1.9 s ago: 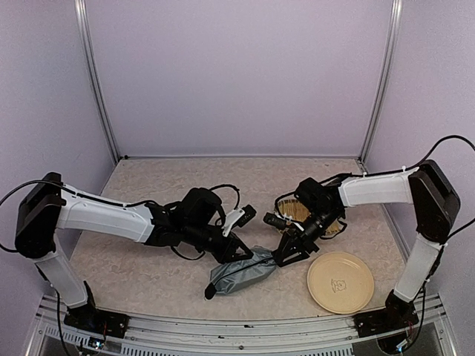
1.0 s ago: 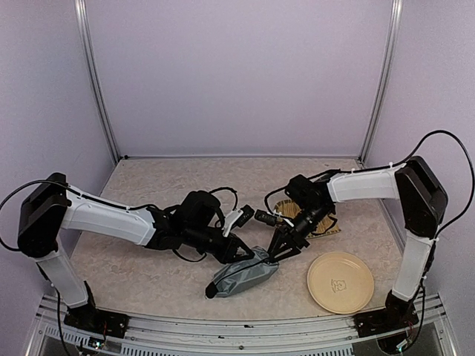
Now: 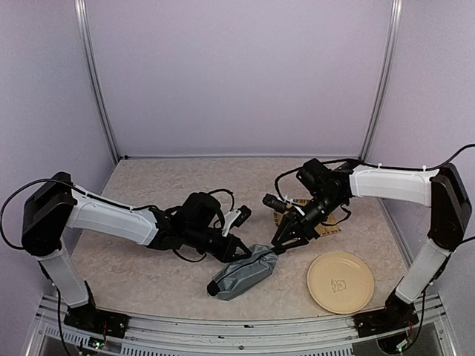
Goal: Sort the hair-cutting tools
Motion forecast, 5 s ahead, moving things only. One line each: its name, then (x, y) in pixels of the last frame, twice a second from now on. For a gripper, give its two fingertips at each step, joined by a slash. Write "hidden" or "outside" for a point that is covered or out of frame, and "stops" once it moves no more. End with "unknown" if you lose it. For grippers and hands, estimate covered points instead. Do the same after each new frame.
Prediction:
robot's left gripper: (250, 255)/(250, 255) (251, 255)/(251, 255) (254, 254)/(254, 254) (254, 254)/(254, 254) (254, 255)/(254, 255) (254, 254)/(255, 255) (254, 253)/(254, 253) (254, 253)/(254, 253) (250, 254)/(252, 255) (250, 253)/(265, 260) (253, 258)/(261, 266)
robot's right gripper: (276, 250)/(273, 244) (272, 263)/(271, 259) (268, 263)/(267, 259) (266, 263)/(267, 259) (268, 260)/(268, 260) (266, 265)/(266, 260) (263, 259)/(264, 256) (262, 254)/(262, 254) (274, 233)/(274, 232) (273, 231)/(273, 228) (300, 177)/(308, 161)

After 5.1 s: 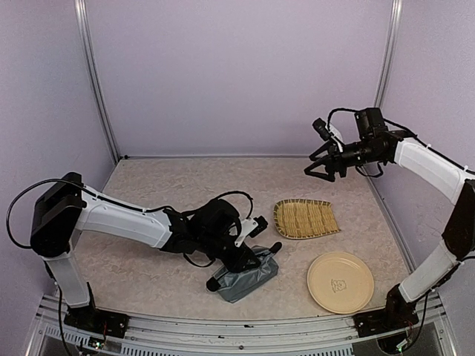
robot's right gripper: (305, 172)/(310, 159) (275, 239)/(274, 236) (269, 254)/(269, 251) (266, 262)/(264, 254) (262, 262)/(261, 258) (265, 253)/(265, 253) (272, 253)/(272, 253) (295, 249)/(295, 249) (266, 251)/(265, 250) (263, 256)/(261, 251) (260, 256)/(260, 254)

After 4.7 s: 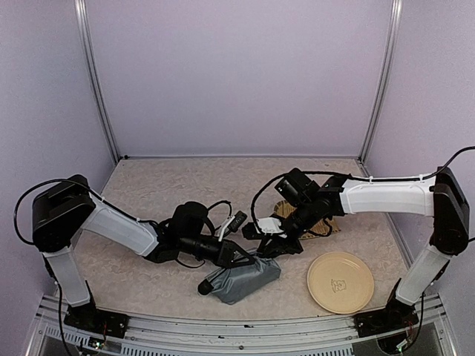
grey zippered pouch: (241, 277) (242, 277) (242, 277) (237, 274) (235, 272) (235, 271) (235, 269) (234, 266) stops
robot's left gripper: (253, 261)/(254, 261) (253, 261)/(254, 261) (253, 261)/(254, 261) (243, 256)/(243, 256) (242, 243)/(254, 247) (245, 236)/(256, 246) (241, 251)/(250, 260) (246, 254)/(248, 255) (245, 245)/(245, 245) stops
robot's right gripper: (261, 258)/(259, 252) (260, 253)/(260, 253) (263, 254)/(263, 254) (293, 257)/(293, 257) (283, 247)/(282, 244) (280, 236)/(279, 233) (283, 231)/(283, 228) (282, 231)/(282, 228) (278, 232)/(276, 225) (268, 242)/(266, 237) (261, 248)/(259, 243)

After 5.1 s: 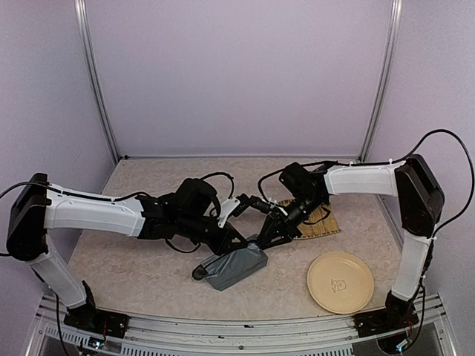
robot's right gripper: (261, 248)/(259, 243) (260, 249)/(258, 246) (258, 250)/(256, 248) (263, 253)/(260, 251) (261, 251)/(261, 251) (277, 261)/(277, 261) (280, 229)/(271, 215) (278, 203)/(277, 198) (267, 244)/(265, 242) (264, 249)/(261, 246) (261, 250)/(259, 248)

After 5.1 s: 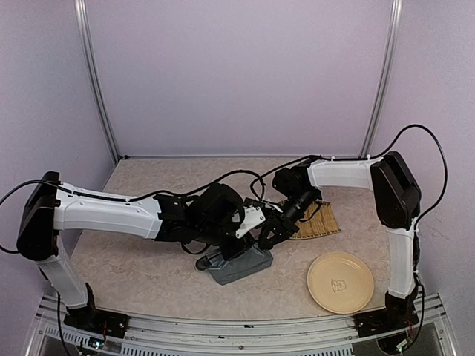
grey zippered pouch: (236, 262) (236, 261) (239, 260) (251, 260) (255, 261) (257, 257) (251, 248) (242, 248) (247, 244) (250, 244) (252, 244)
robot's left gripper: (253, 242)/(253, 243) (253, 243)/(253, 244) (255, 241)/(255, 242) (248, 231)/(255, 248) (252, 228)/(269, 250) (265, 245)/(270, 252) (259, 237)/(262, 242) (253, 239)/(255, 244) (242, 238)/(244, 243) (244, 219)/(252, 244) (270, 231)/(273, 250)
robot's right gripper: (260, 249)/(258, 247) (260, 249)/(260, 249) (270, 248)/(270, 248) (281, 247)/(281, 247) (284, 249)/(284, 249) (282, 249)/(282, 249) (282, 248)/(282, 248) (280, 251)/(280, 251) (280, 258)/(280, 258) (284, 258)/(284, 258) (281, 255)/(281, 255)

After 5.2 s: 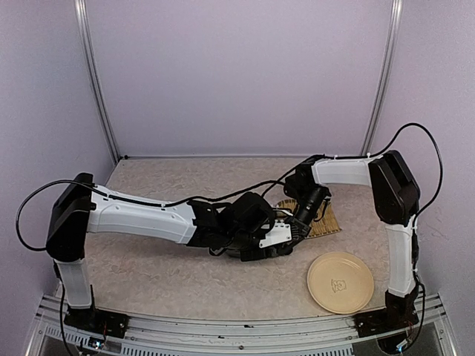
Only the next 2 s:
grey zippered pouch: (252, 244) (253, 245) (248, 246) (242, 246) (244, 247)
robot's left gripper: (269, 235)/(271, 252) (272, 247)/(272, 248) (266, 248)/(266, 249) (260, 241)/(260, 242) (250, 222)/(256, 243)
robot's right gripper: (280, 254)/(280, 254) (281, 255)/(281, 255) (278, 256)/(278, 256) (283, 249)/(283, 249) (292, 243)/(294, 237)

